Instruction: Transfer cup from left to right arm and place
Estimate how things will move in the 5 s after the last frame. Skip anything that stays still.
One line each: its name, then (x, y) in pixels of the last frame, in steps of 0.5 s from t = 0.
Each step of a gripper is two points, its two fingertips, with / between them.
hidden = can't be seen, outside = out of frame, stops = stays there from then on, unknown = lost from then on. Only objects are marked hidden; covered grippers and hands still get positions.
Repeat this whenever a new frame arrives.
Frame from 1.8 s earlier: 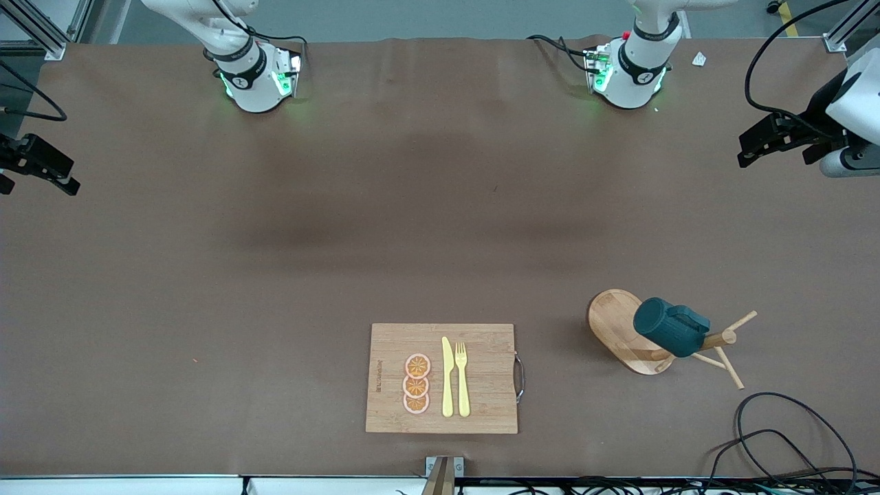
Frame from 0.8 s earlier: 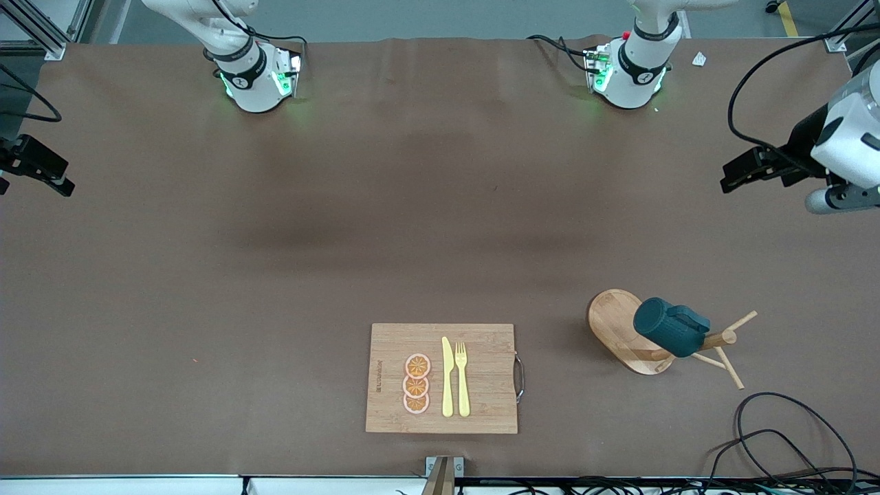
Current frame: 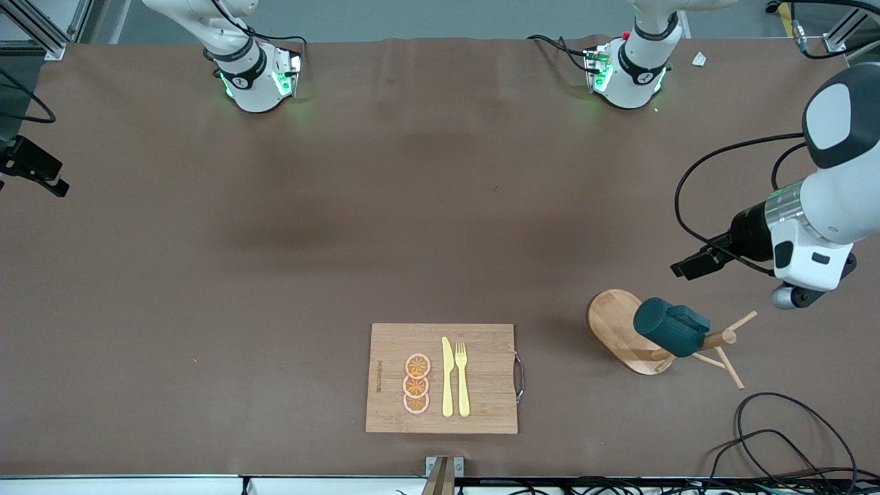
dark teal cup: (671, 326) (671, 326) (671, 326) (671, 326) (671, 326) (671, 326) (670, 326) (666, 326) (623, 311) (553, 295) (502, 290)
robot's left gripper: (676, 269)/(711, 245) (651, 302)/(679, 273) (657, 321)/(677, 286) (667, 331)/(682, 293) (659, 339)/(672, 301) (667, 342)/(676, 303) (662, 342)/(669, 308) (663, 344)/(669, 310) (622, 326)/(636, 294) (525, 295)/(555, 273) (466, 281)/(501, 266)

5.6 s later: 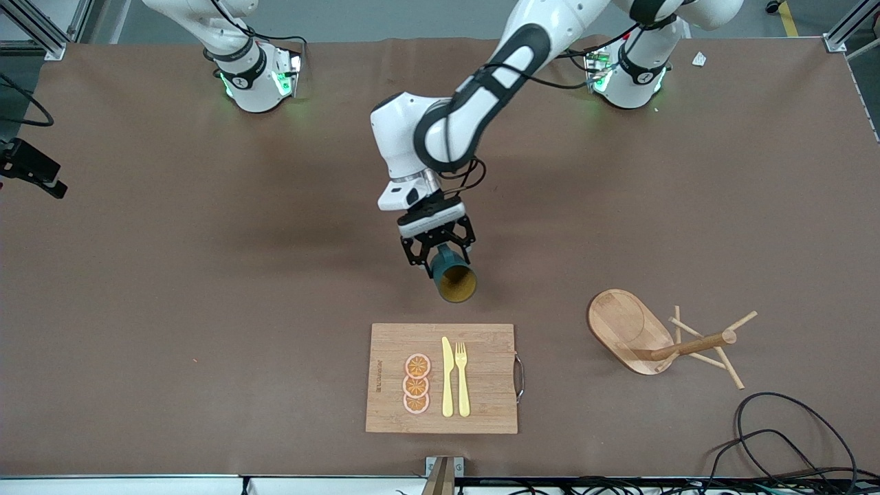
dark teal cup: (452, 276) (430, 264) (429, 255) (430, 249) (430, 249) (430, 249) (430, 249) (430, 249) hidden hidden hidden
robot's left gripper: (433, 276)/(466, 263) (413, 266)/(443, 258) (413, 261)/(443, 253) (411, 230)/(444, 218) (404, 205)/(437, 188) (419, 194)/(460, 173) (478, 235)/(525, 213) (558, 275)/(606, 253) (637, 298)/(685, 276) (710, 253)/(764, 236) (739, 206)/(801, 198)
robot's right gripper: (1, 190)/(61, 193) (2, 191)/(63, 194) (4, 191)/(64, 194) (7, 190)/(68, 190) (25, 196)/(84, 194) (89, 230)/(140, 228) (194, 248)/(237, 255) (333, 245)/(370, 263) (416, 241)/(449, 261) (430, 243)/(461, 260) (438, 253)/(448, 258)

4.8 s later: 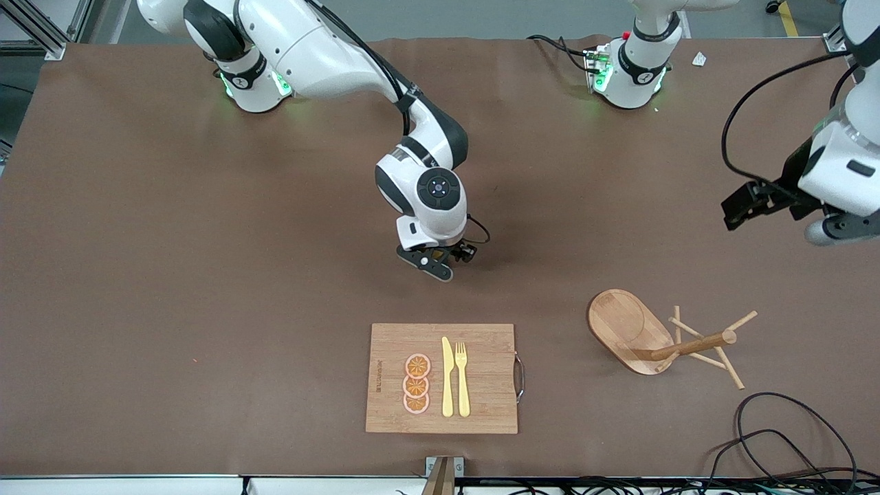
dark teal cup: hidden hidden hidden (219, 327) (198, 326) stops
robot's left gripper: (729, 227)/(790, 217) (760, 186)/(824, 183) (760, 175)/(824, 171) (751, 174)/(814, 172) (740, 176)/(803, 175) (738, 181)/(801, 181) (734, 183)/(796, 183) (705, 182)/(766, 185) (714, 183)/(775, 185) (714, 182)/(775, 183) (711, 170)/(771, 168)
robot's right gripper: (435, 246)/(457, 258) (439, 261)/(440, 261) (351, 299)/(353, 299) (238, 323)/(240, 323) (201, 324)/(203, 324) (189, 332)/(212, 328) (109, 306)/(157, 303) (33, 239)/(90, 239) (19, 201)/(79, 201) (21, 186)/(81, 185) (22, 186)/(82, 185)

